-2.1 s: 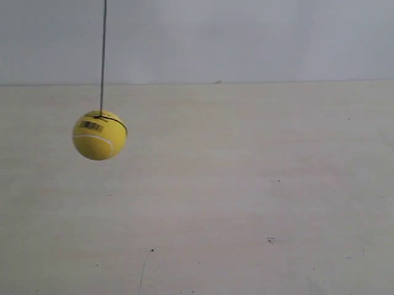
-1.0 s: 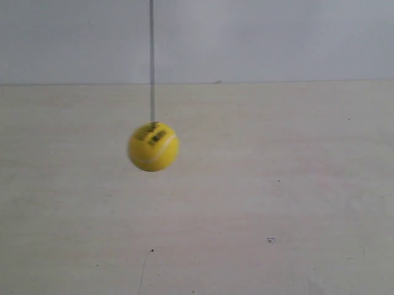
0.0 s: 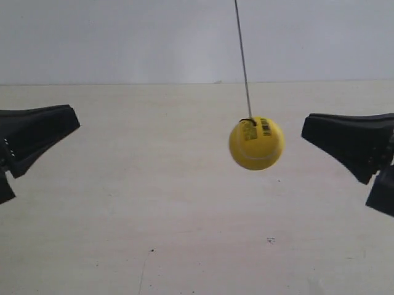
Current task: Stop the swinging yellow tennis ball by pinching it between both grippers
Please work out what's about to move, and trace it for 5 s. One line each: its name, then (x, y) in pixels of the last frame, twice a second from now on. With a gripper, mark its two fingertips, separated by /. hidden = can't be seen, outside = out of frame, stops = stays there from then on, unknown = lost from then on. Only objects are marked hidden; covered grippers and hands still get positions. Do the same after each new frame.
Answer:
yellow tennis ball: (257, 143) (217, 132) (198, 123) (192, 135) (178, 156) (170, 157) (170, 149) (173, 149) (172, 151) (172, 152) (173, 158)
robot's left gripper: (75, 114)/(77, 115) (127, 132)/(129, 134) (125, 128)/(126, 130) (128, 134)/(130, 136) (139, 145)/(141, 147) (144, 153)/(145, 155) stops
robot's right gripper: (301, 127)/(301, 127) (232, 147)/(232, 147) (227, 143)/(227, 143) (223, 141)/(223, 141) (219, 147)/(219, 147) (215, 149)/(215, 149) (196, 164)/(196, 164) (199, 160)/(199, 160) (198, 157)/(198, 157) stops

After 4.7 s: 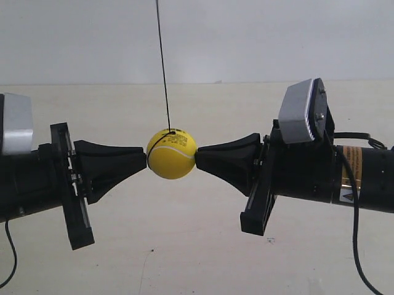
yellow tennis ball: (172, 154) (174, 161) (176, 168) (172, 164) (169, 161) (172, 169) (168, 166) (177, 182) (171, 177) (170, 176) (173, 182)
robot's left gripper: (145, 155)/(146, 157) (145, 155)/(146, 157) (132, 142)/(134, 144) (67, 142)/(70, 142) outside outside outside stops
robot's right gripper: (197, 158)/(197, 158) (197, 158)/(197, 158) (227, 155)/(227, 155) (300, 129)/(300, 129) (353, 92)/(353, 92) outside outside stops

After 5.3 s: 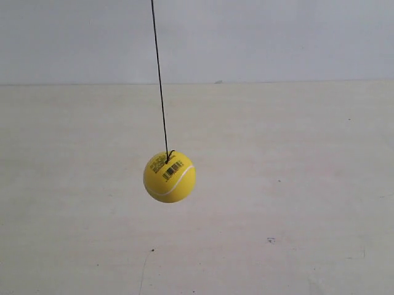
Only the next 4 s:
yellow tennis ball: (169, 177) (175, 184) (170, 182) (171, 183) (172, 185) (165, 181) (175, 191) (167, 185) (172, 189)

